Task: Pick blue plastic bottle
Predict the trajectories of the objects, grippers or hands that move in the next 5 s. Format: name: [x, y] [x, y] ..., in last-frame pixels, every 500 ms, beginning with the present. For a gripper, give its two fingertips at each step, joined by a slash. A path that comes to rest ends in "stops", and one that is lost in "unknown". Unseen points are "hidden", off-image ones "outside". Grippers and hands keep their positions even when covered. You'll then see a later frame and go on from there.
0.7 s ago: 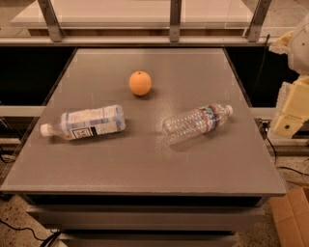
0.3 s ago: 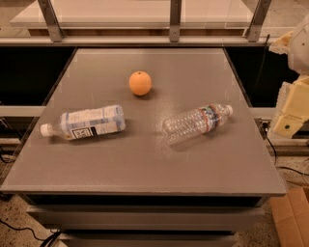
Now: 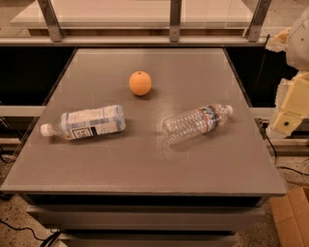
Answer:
robot gripper: [273, 136]/[267, 47] [247, 130]/[229, 39] [220, 137]/[186, 41] [192, 151]/[142, 49] [182, 155]/[124, 47] [179, 155]/[120, 48] [154, 152]/[103, 57] [119, 148]/[79, 70] [84, 144]/[55, 83] [88, 146]/[62, 96] [93, 145]/[73, 103]

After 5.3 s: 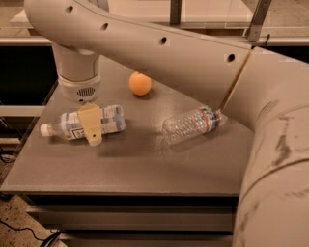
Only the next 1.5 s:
blue-labeled plastic bottle: [86, 123] [84, 118] [81, 111] [73, 99]
robot gripper: [96, 144]/[80, 106] [92, 132]/[82, 109] [89, 123]/[80, 103] [83, 111]/[73, 92]

